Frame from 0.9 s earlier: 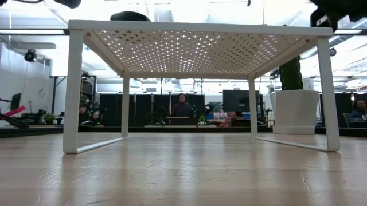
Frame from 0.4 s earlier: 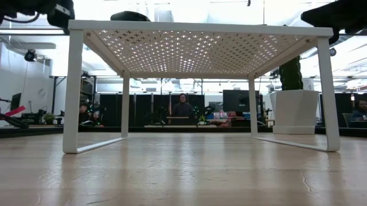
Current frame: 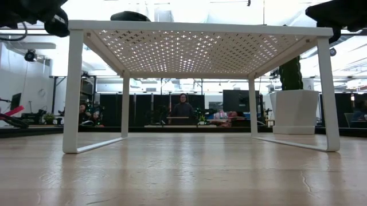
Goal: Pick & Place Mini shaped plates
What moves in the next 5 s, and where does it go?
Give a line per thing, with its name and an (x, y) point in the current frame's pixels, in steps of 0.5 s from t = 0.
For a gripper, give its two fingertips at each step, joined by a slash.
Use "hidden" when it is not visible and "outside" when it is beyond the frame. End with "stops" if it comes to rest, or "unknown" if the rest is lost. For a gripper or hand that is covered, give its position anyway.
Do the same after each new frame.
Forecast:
robot's left gripper: outside (83, 25)/(83, 25) (83, 35)/(83, 35) (83, 38)/(83, 38) (82, 47)/(82, 47) stops
robot's right gripper: (306, 12)/(306, 12) (301, 26)/(301, 26) (297, 45)/(297, 45) stops

